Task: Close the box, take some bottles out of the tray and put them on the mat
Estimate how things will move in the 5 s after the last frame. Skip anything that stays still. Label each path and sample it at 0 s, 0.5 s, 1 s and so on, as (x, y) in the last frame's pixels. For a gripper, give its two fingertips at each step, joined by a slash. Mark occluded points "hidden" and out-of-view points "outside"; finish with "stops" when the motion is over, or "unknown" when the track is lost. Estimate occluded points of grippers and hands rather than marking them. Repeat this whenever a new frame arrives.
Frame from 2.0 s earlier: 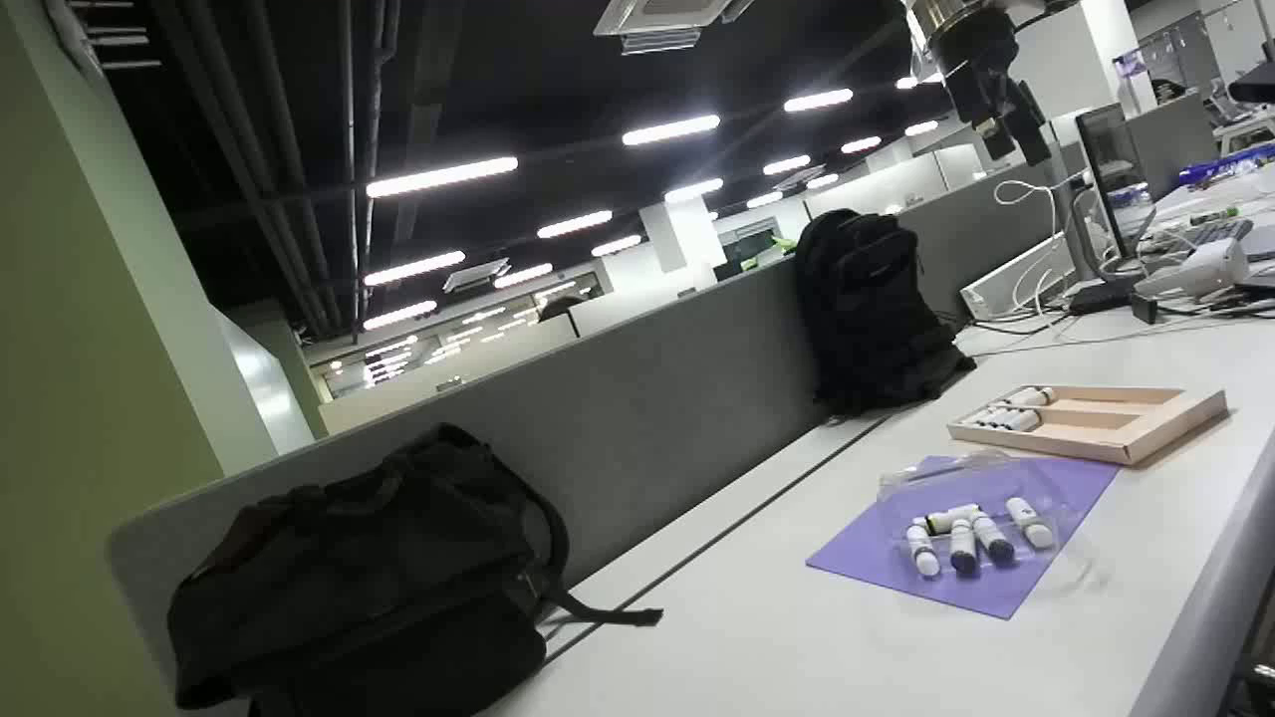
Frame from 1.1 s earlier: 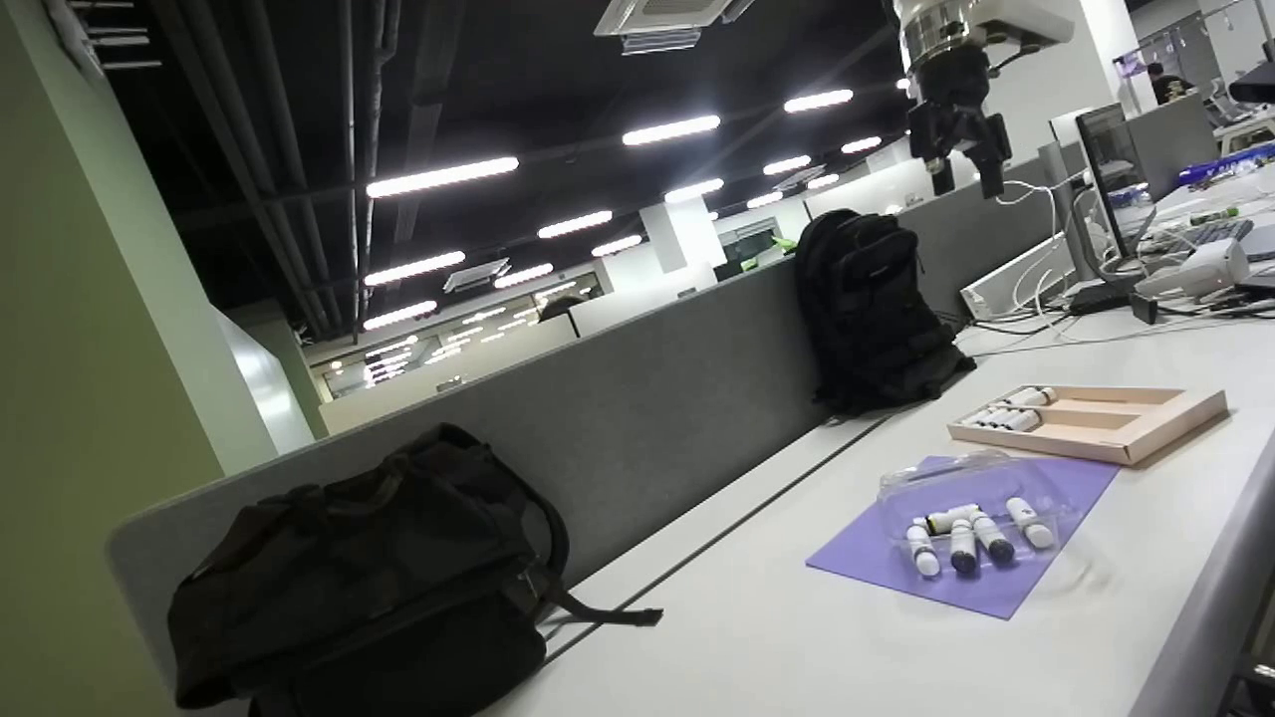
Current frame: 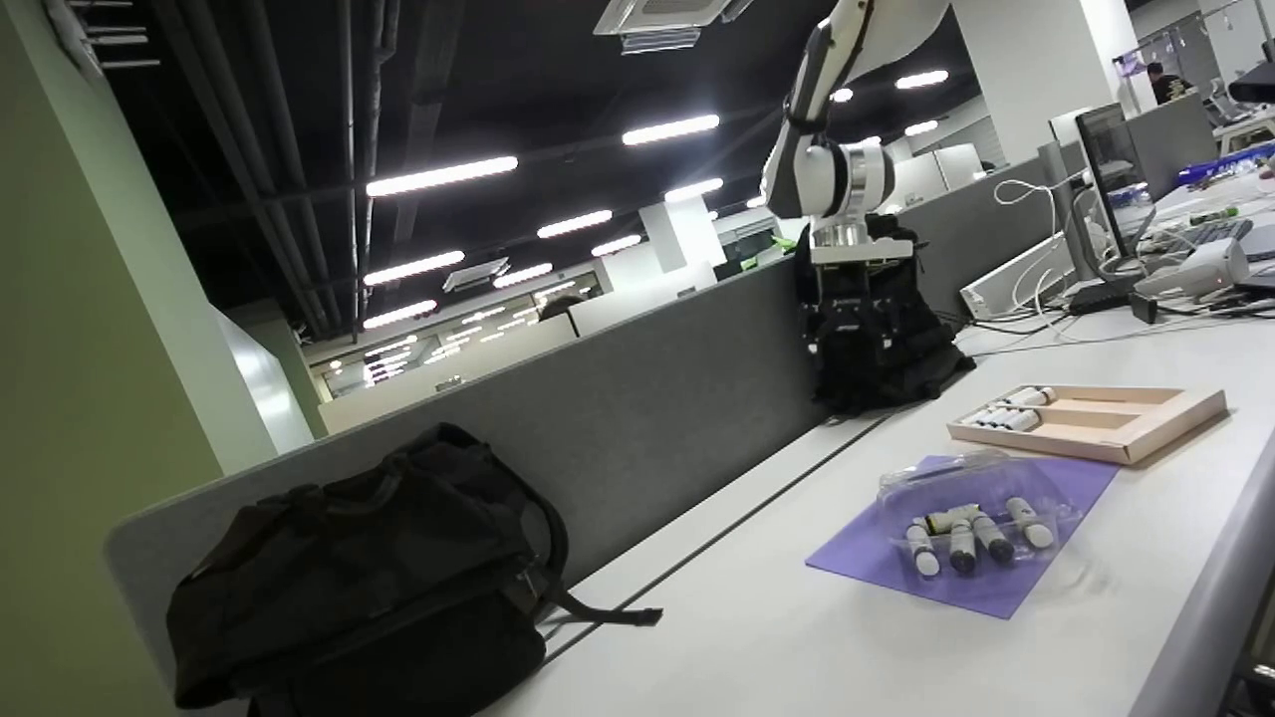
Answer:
gripper: (879, 366)/(823, 370) (871, 379)/(817, 387) (872, 382)/(819, 391) (862, 407)/(813, 424) (875, 432)/(834, 466) (902, 441)/(870, 483) (914, 445)/(884, 489) (913, 445)/(885, 490) (915, 444)/(886, 490) (923, 430)/(899, 479) (932, 422)/(913, 473)

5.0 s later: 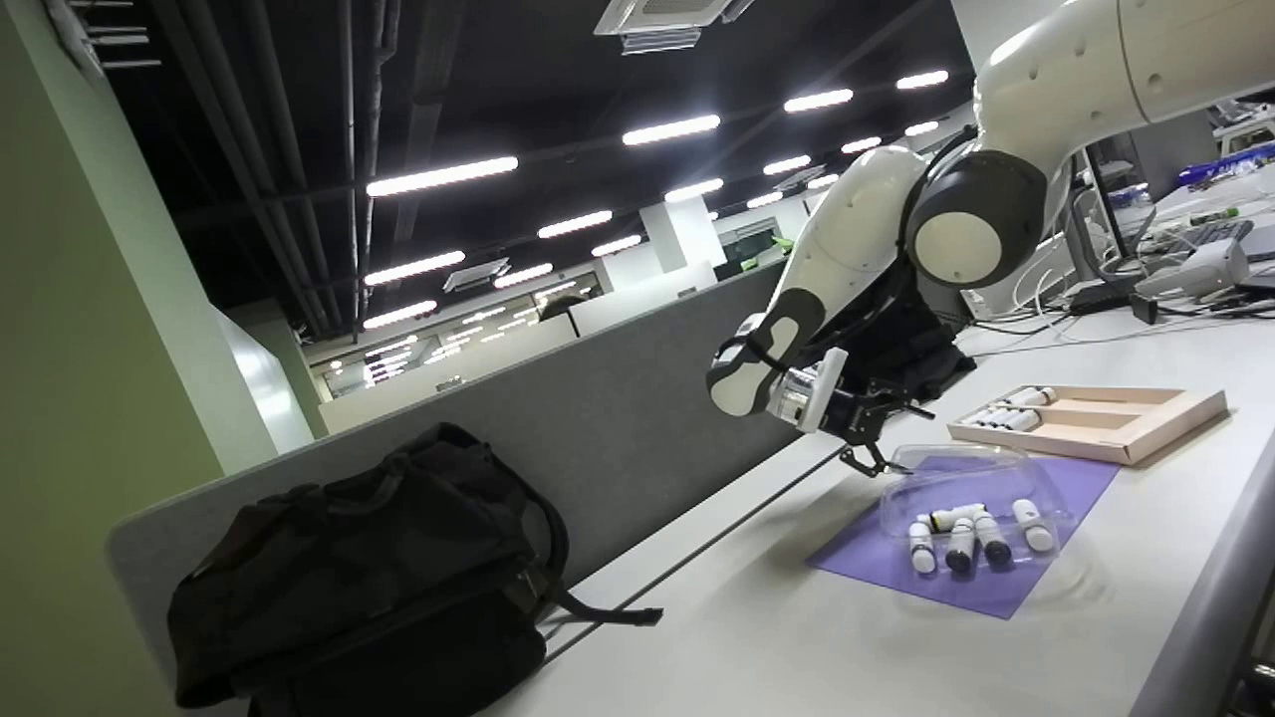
clear plastic box with bottles: (976, 510) (974, 495) (970, 482) (970, 484) (965, 491) (963, 489) (965, 488) (975, 501) (987, 525) stops
gripper: (932, 422)/(913, 473) (929, 393)/(913, 447) (928, 376)/(911, 431) (921, 384)/(904, 440) (892, 375)/(876, 433) (882, 362)/(866, 420) (887, 362)/(872, 422) (887, 370)/(873, 433) (897, 381)/(888, 445) (883, 380)/(863, 435) (914, 317)/(877, 353)

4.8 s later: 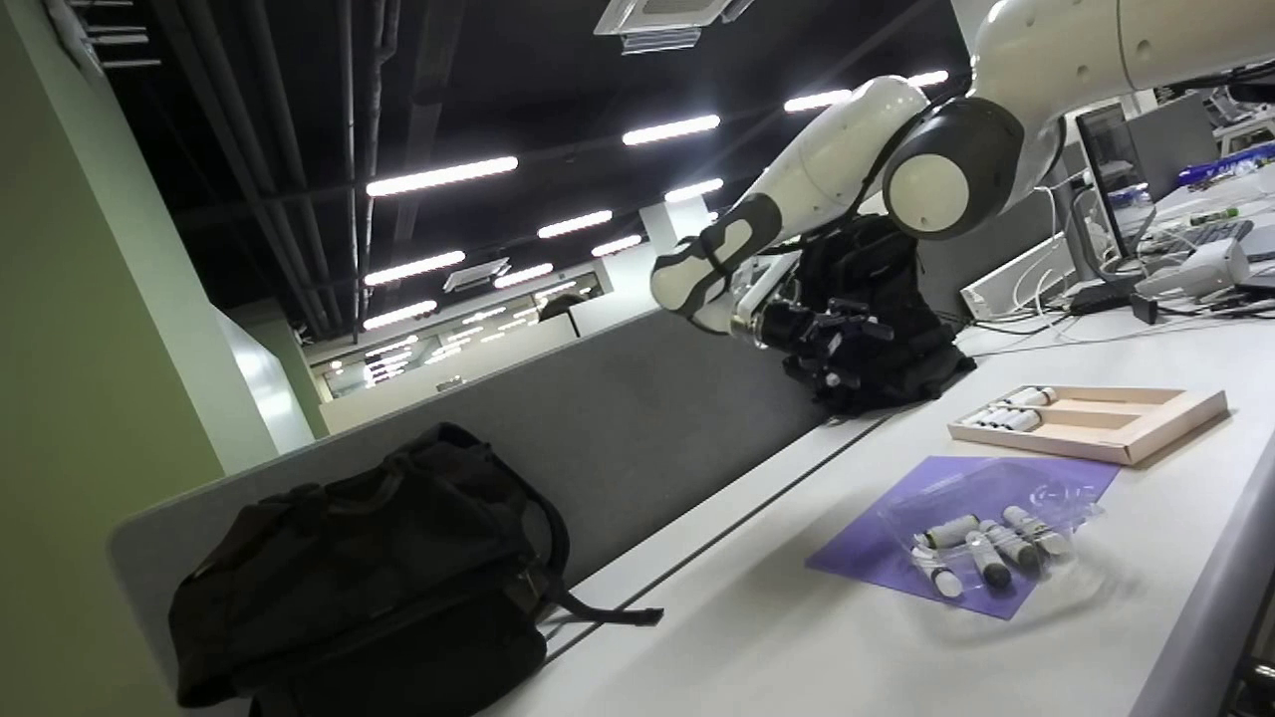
gripper: (892, 339)/(860, 382) (940, 294)/(896, 322) (931, 304)/(889, 330) (905, 346)/(862, 362) (890, 327)/(845, 338) (891, 323)/(846, 334) (894, 320)/(851, 330) (907, 267)/(869, 271) (896, 190)/(862, 186) (884, 168)/(853, 143) (878, 197)/(849, 173)

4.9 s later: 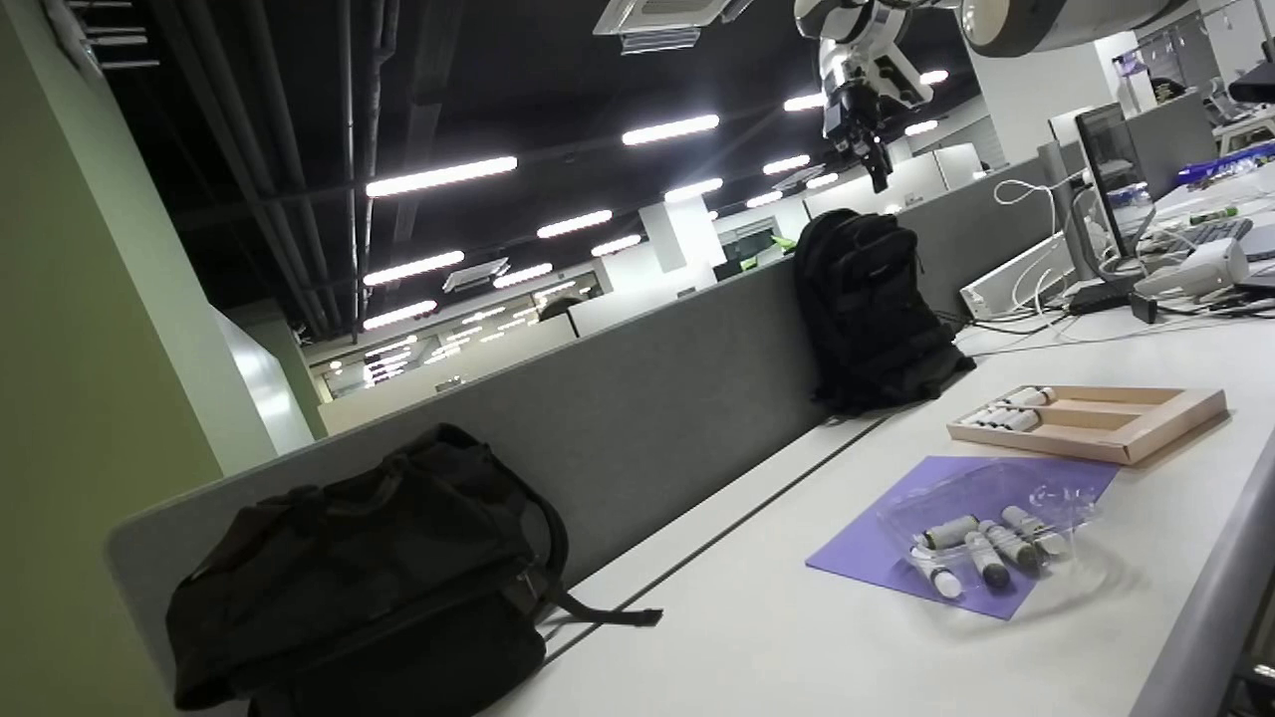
gripper: (879, 192)/(850, 167) (873, 216)/(846, 202) (893, 217)/(873, 203) (898, 219)/(878, 205) (897, 219)/(881, 204) (909, 213)/(904, 190) (930, 208)/(935, 179) (930, 209)/(935, 180) (945, 245)/(953, 211) (982, 296)/(993, 259) (1004, 326)/(1016, 290)

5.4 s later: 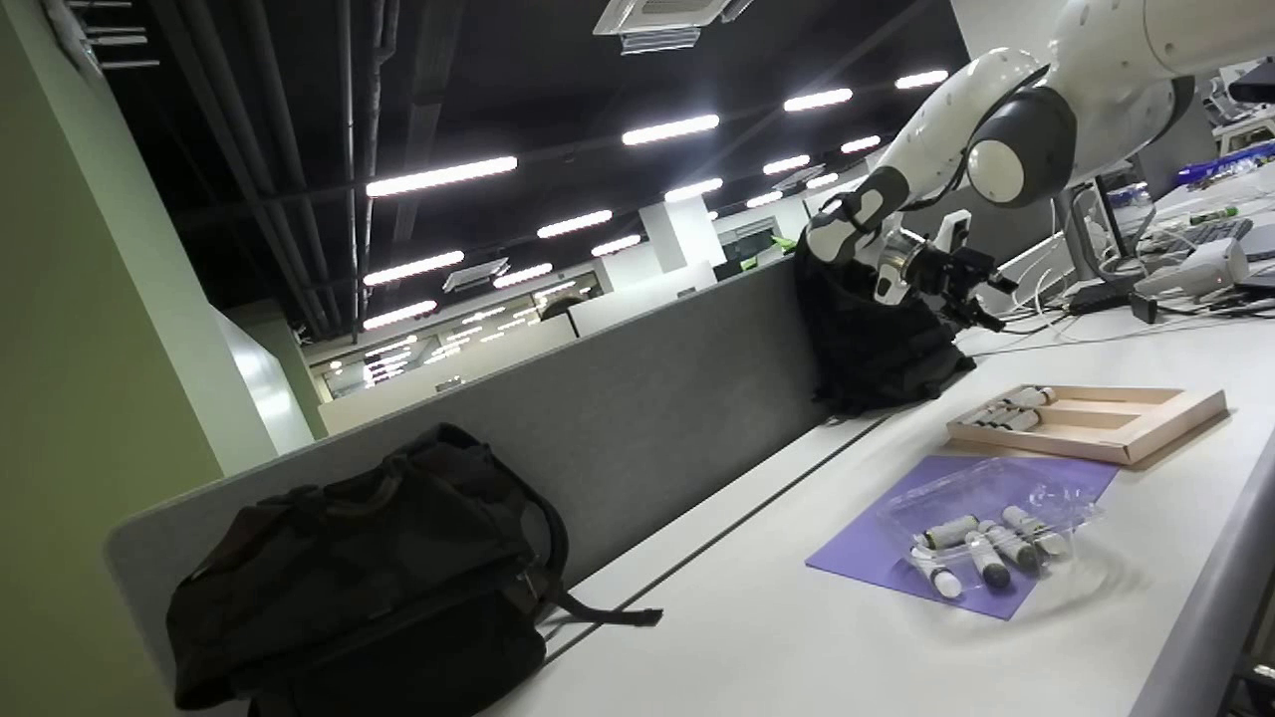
beige tray with bottles: (1086, 422) (1086, 422) (1086, 422) (1086, 422) (1086, 422) (1071, 421) (1048, 419) (1029, 418) (1020, 418) (1016, 418) (1009, 419)
gripper: (1002, 330)/(1015, 294) (991, 378)/(1009, 346) (971, 402)/(995, 378) (977, 404)/(998, 377) (989, 408)/(1007, 379) (1000, 420)/(1018, 392) (979, 420)/(1002, 400) (964, 421)/(988, 407) (960, 423)/(980, 413) stops

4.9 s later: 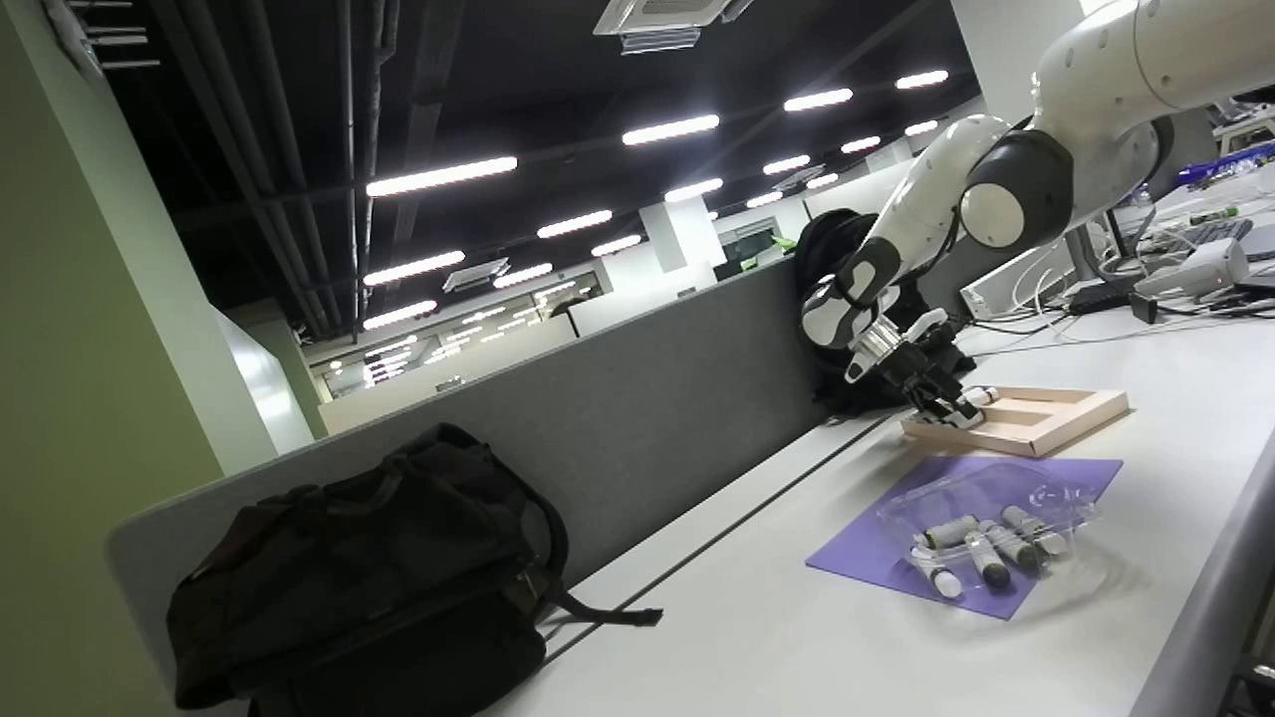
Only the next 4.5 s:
beige tray with bottles: (1014, 418) (994, 420) (968, 420) (967, 421) (966, 422) (964, 423) (962, 424) (961, 424) (976, 424) (980, 424)
gripper: (954, 425)/(974, 417) (937, 429)/(960, 425) (916, 432)/(937, 435) (914, 433)/(932, 435) (914, 433)/(934, 435) (910, 435)/(937, 437) (912, 435)/(942, 441) (935, 439)/(947, 441) (959, 445)/(960, 445) (956, 424)/(956, 424)

